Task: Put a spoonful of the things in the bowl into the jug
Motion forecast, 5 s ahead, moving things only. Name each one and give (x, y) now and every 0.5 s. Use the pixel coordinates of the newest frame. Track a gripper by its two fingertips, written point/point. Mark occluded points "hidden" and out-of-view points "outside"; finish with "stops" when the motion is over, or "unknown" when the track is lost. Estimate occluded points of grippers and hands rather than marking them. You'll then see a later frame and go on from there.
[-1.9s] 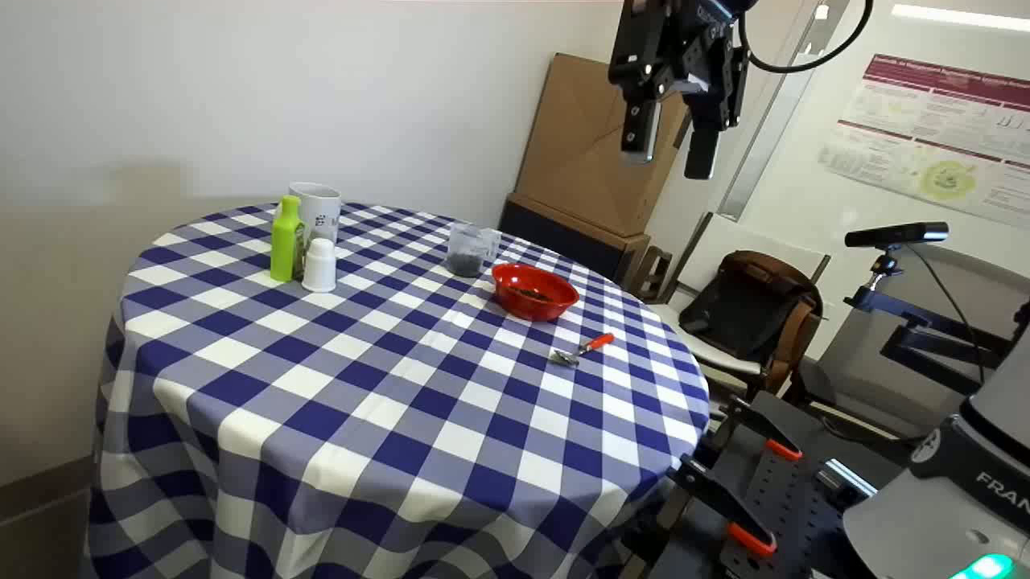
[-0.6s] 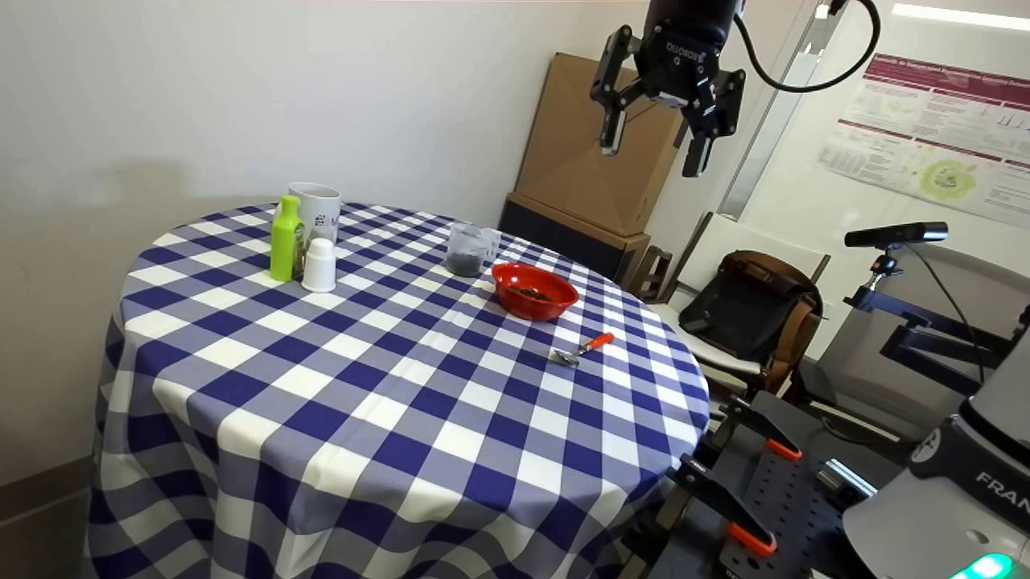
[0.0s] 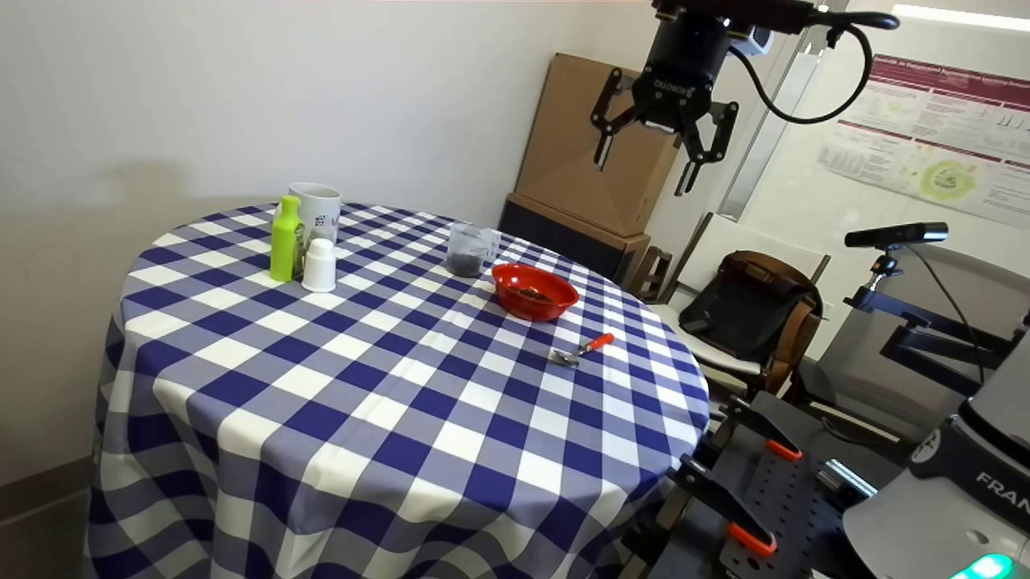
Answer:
gripper: (672, 193)/(600, 170) (697, 218)/(635, 198) (696, 220)/(634, 200) (653, 223)/(606, 198) (661, 248)/(627, 227) (654, 293)/(616, 276) (653, 316)/(610, 303) (634, 334)/(593, 318) (618, 335)/(580, 318) (626, 335)/(585, 318) (629, 345)/(593, 328)

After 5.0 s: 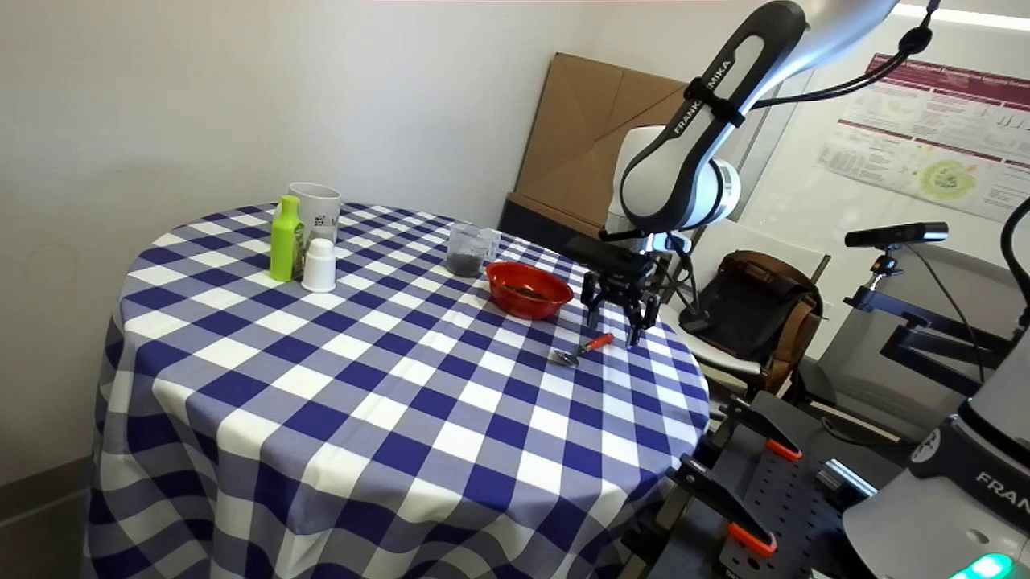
metal spoon with red handle: (581, 349) (576, 347) (577, 341) (579, 314) (573, 271) (560, 242) (559, 247) (544, 252) (540, 268) (541, 278) (543, 286)
gripper: (629, 345)/(593, 328) (608, 342)/(596, 336) (605, 339)/(597, 335) (605, 312)/(596, 307) (604, 266)/(595, 262) (587, 221)/(579, 216) (590, 219)/(582, 215) (577, 216)/(569, 211) (570, 226)/(562, 222) (563, 236)/(554, 232) (566, 246)/(558, 242)

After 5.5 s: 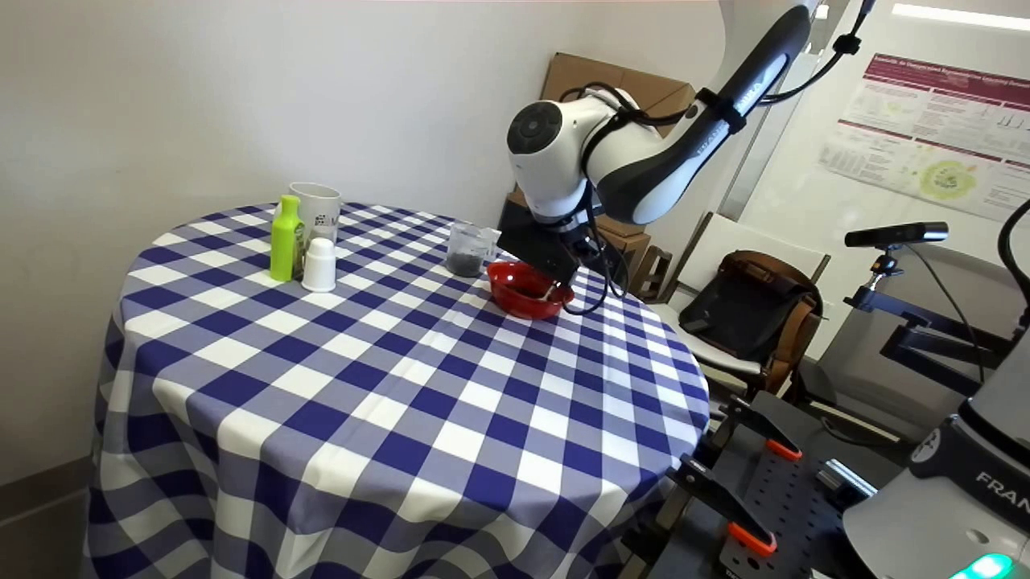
metal spoon with red handle: (546, 294) (547, 294) (549, 293) (550, 293) (546, 289) (541, 286) (537, 283) (537, 282) (536, 280) (534, 273) (529, 260)

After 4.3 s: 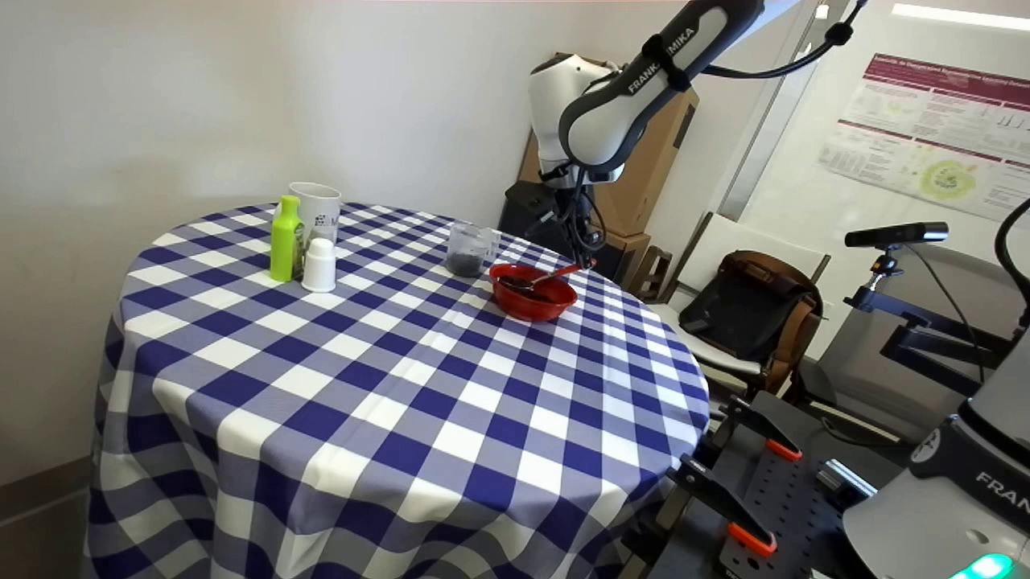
metal spoon with red handle: (536, 280) (531, 266) (526, 252) (521, 239) (511, 230) (501, 221) (494, 220) stops
gripper: (587, 267)/(582, 263) (579, 256)/(575, 252) (575, 246)/(571, 242) (568, 234)/(564, 231) (559, 230)/(556, 227) (548, 217)/(545, 213) (542, 217)/(539, 214) (533, 217)/(530, 213) stops

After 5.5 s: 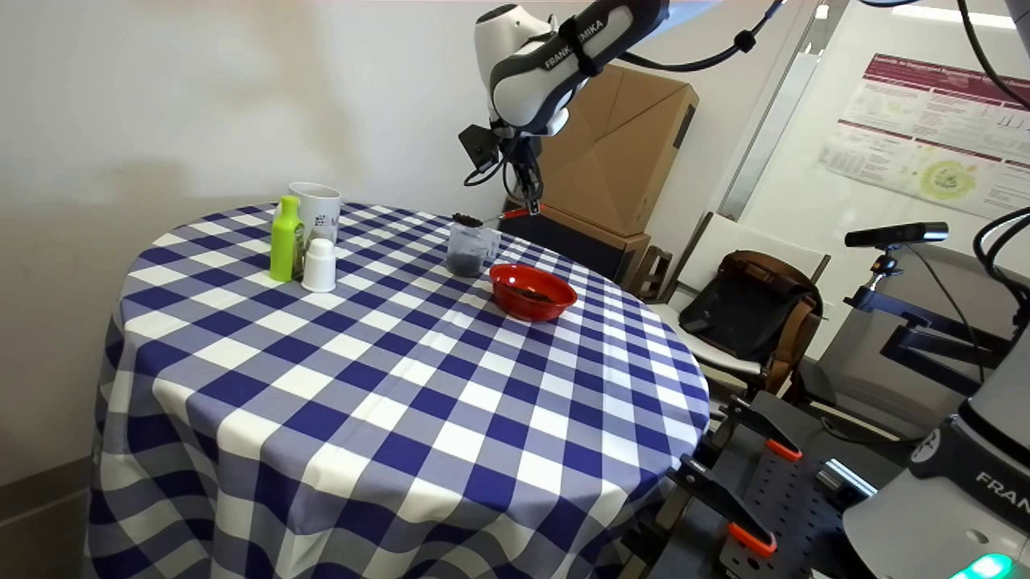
metal spoon with red handle: (491, 219) (489, 222) (491, 216) (498, 210) (503, 193) (505, 183) (505, 191) (509, 199) (532, 192) (567, 213) (585, 269)
gripper: (536, 211)/(533, 206) (533, 213)/(530, 209) (536, 206)/(533, 200) (543, 201)/(540, 195) (546, 191)/(543, 184) (549, 166)/(546, 159) (549, 186)/(546, 179) (547, 203)/(544, 196) (574, 185)/(570, 180) (615, 210)/(608, 206) (627, 275)/(619, 271)

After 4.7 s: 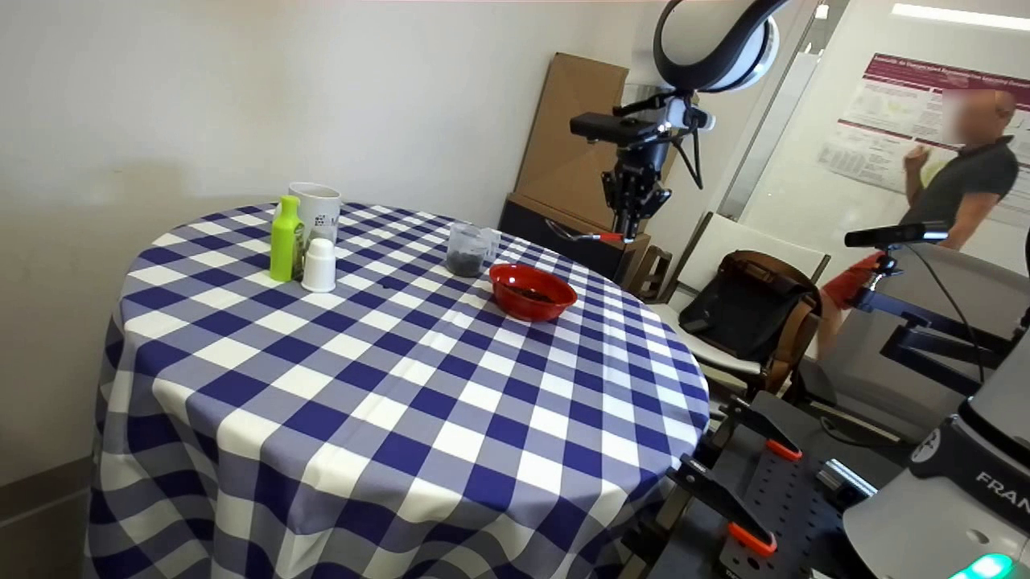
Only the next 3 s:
metal spoon with red handle: (583, 236) (587, 298) (588, 328) (589, 341) stops
gripper: (626, 238)/(618, 234) (626, 300)/(618, 296) (627, 327)/(619, 323) (623, 335)/(615, 331) (625, 337)/(603, 324) (634, 272)/(605, 253) (646, 197)/(605, 181)

